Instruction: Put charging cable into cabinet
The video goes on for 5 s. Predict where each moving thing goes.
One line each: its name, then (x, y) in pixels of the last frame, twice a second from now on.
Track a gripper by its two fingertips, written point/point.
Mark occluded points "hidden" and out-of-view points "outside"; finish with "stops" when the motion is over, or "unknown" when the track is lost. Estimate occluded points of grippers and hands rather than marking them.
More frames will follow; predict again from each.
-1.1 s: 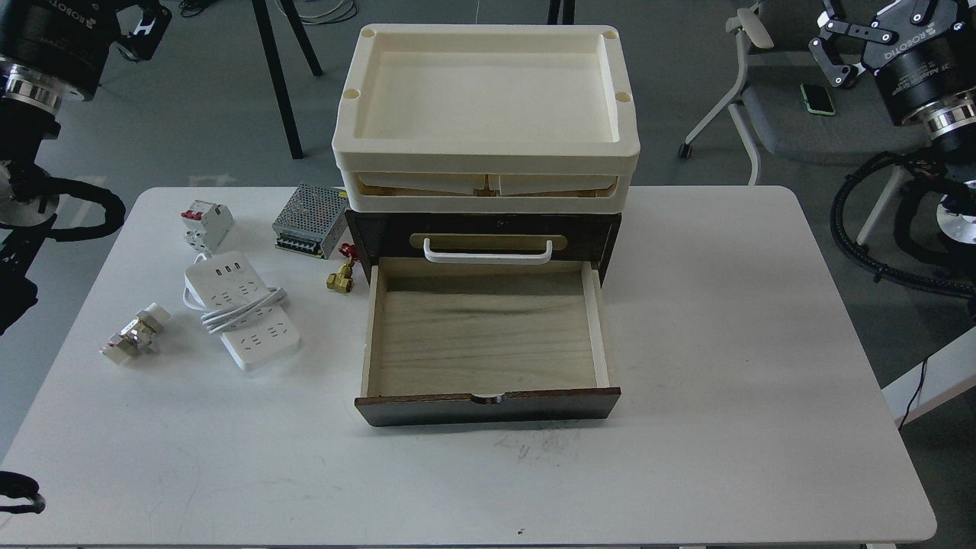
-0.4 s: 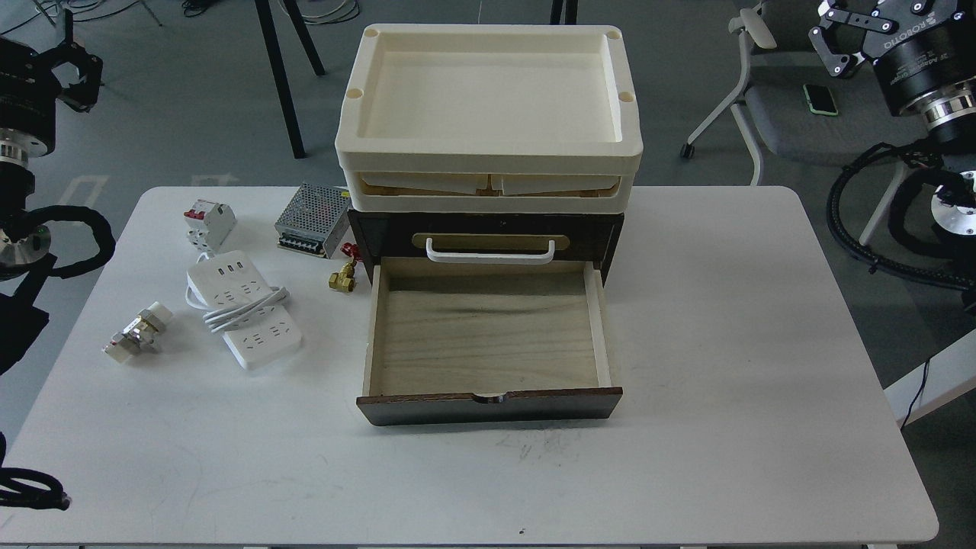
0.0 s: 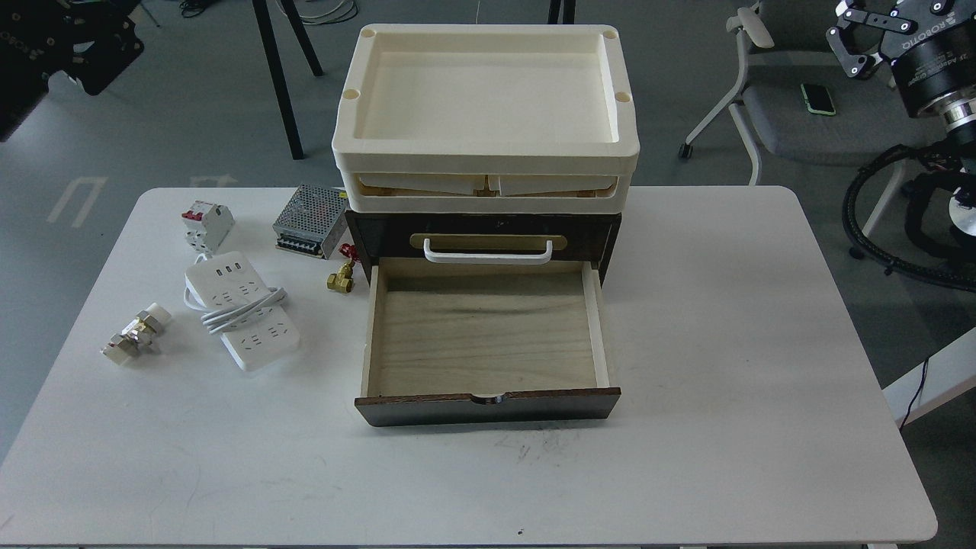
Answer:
white power strip with wrapped cable: (242, 310) (242, 310) (242, 310) (244, 310) (252, 310) (303, 323) (357, 337) (434, 336) (455, 325) (456, 337) (454, 340)
robot's left gripper: outside (233, 278)/(184, 244) (273, 293)/(233, 256) (274, 310)/(245, 286) (264, 300)/(264, 300) (262, 261)/(262, 261) (331, 295)/(331, 295) (439, 299)/(439, 299) (447, 291)/(447, 291) (455, 309)/(425, 304) (388, 285)/(353, 285)
robot's right gripper: outside outside/(948, 31) outside/(958, 37) outside/(947, 33) outside/(949, 39) outside/(952, 41) outside/(948, 44) outside/(944, 55) outside/(942, 66) stops

